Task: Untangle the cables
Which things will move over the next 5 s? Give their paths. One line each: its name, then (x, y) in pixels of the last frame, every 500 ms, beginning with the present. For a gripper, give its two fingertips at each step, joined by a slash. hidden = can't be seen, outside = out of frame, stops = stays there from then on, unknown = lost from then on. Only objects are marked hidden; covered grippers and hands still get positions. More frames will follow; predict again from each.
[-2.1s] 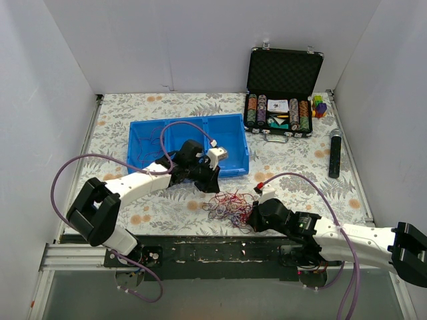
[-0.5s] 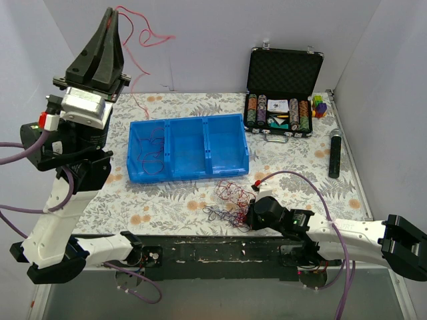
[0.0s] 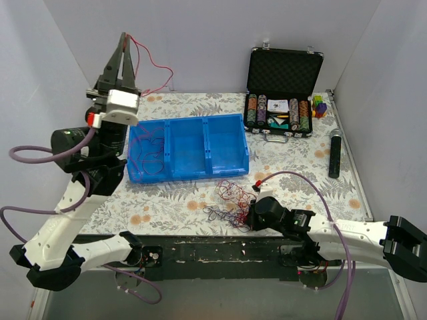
thin red cable: (145, 90) (142, 111) (139, 132) (146, 134) (150, 141) (152, 150) (152, 153) stops
robot's left gripper: (125, 32)/(129, 33) (142, 65)/(144, 66) (121, 63)/(123, 63) (128, 76)/(130, 76) (140, 112)/(141, 113) (146, 136)/(147, 136) (159, 137)/(170, 145) (190, 156)/(198, 171) (213, 198)/(217, 211) (219, 201)/(221, 212) (221, 205)/(221, 207)

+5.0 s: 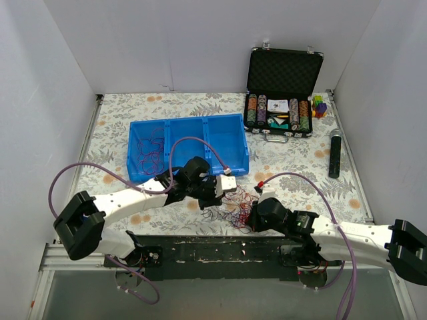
thin dark purple cable: (223, 214) (230, 179) (215, 129) (196, 65) (196, 81) (183, 98) (180, 99) (177, 90) (173, 82) (176, 89) (180, 97)
thin dark purple cable: (228, 217) (237, 209) (227, 211) (220, 219) stops
robot's left gripper: (222, 204)/(222, 205) (228, 152)/(229, 154) (214, 103)/(216, 105) (157, 19)/(160, 21) (177, 53)/(179, 54) (167, 85)/(169, 86) (167, 82)/(169, 82) (160, 70)/(162, 71) (153, 54)/(155, 55) (161, 63)/(163, 63) (163, 70)/(165, 71)

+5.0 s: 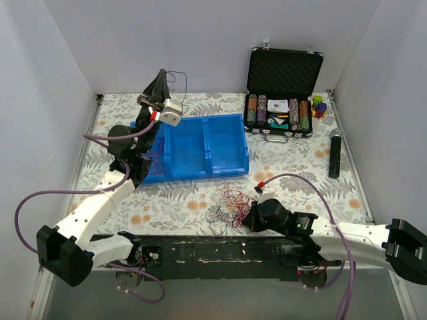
thin dark purple cable: (179, 95) (184, 123) (189, 152) (189, 159) (189, 159) (189, 159) (189, 159) hidden (189, 159) stops
thin dark purple cable: (220, 219) (220, 219) (220, 219) (220, 219) (220, 219) (220, 219) (216, 219) (221, 196) (222, 152) (211, 83) (187, 77)
robot's left gripper: (163, 69)/(165, 70) (172, 103)/(174, 104) (185, 128)/(192, 136) (189, 126)/(202, 142) (218, 196)/(218, 217) (221, 205)/(222, 213) (221, 210)/(221, 211) (231, 181)/(231, 183) (228, 122)/(229, 124) (216, 48)/(218, 49) (181, 36)/(183, 37)

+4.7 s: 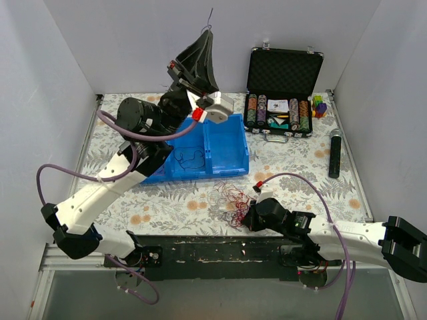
thin dark purple cable: (206, 53) (174, 93) (181, 114) (183, 118) (186, 141) (188, 157) stops
thin white cable: (219, 203) (219, 203) (219, 203) (219, 203) (219, 203) (219, 203) (219, 203) (219, 202) (221, 200) (224, 196) (225, 163)
robot's left gripper: (210, 30)/(212, 32) (174, 74)/(175, 75) (182, 98)/(183, 99) (184, 98)/(186, 99) (187, 119)/(188, 120) (188, 127)/(201, 144) (210, 192)/(211, 212) (212, 201)/(211, 211) (212, 203)/(212, 204) (219, 180)/(219, 182) (230, 93)/(231, 95)

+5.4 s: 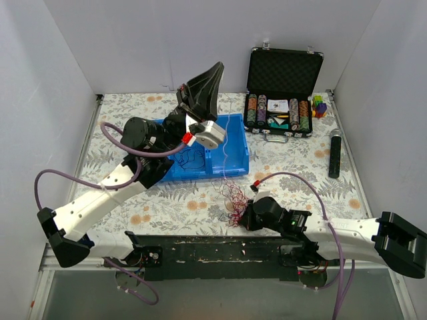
thin white cable: (226, 139) (221, 110) (223, 74) (245, 93) (241, 94) (231, 114) (228, 108) (227, 93) (227, 97) (226, 110) (224, 98)
robot's left gripper: (222, 63)/(224, 64) outside/(208, 1) outside (234, 9)/(236, 10) (230, 31)/(231, 32) (226, 33)/(228, 34) (224, 57)/(226, 58) (219, 35)/(220, 36) (224, 50)/(225, 51) (225, 61)/(226, 62) (214, 31)/(216, 32)

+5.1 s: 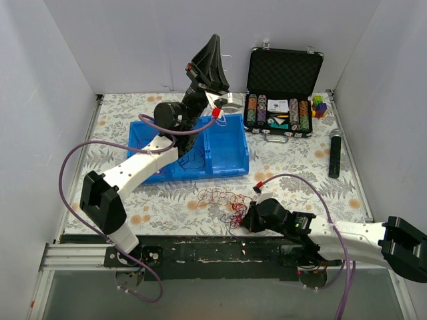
thin white cable: (223, 97) (224, 78) (225, 81) (231, 93) (220, 93) (219, 118) (226, 125) (226, 129) (229, 134) (230, 152) (230, 148)
robot's left gripper: (217, 35)/(218, 36) outside outside (222, 13)/(224, 14) (212, 24)/(213, 24) (212, 40)/(213, 40) (214, 71)/(215, 72) (215, 110)/(216, 111) (220, 121)/(221, 122) (223, 137)/(223, 138) (227, 120)/(231, 138)

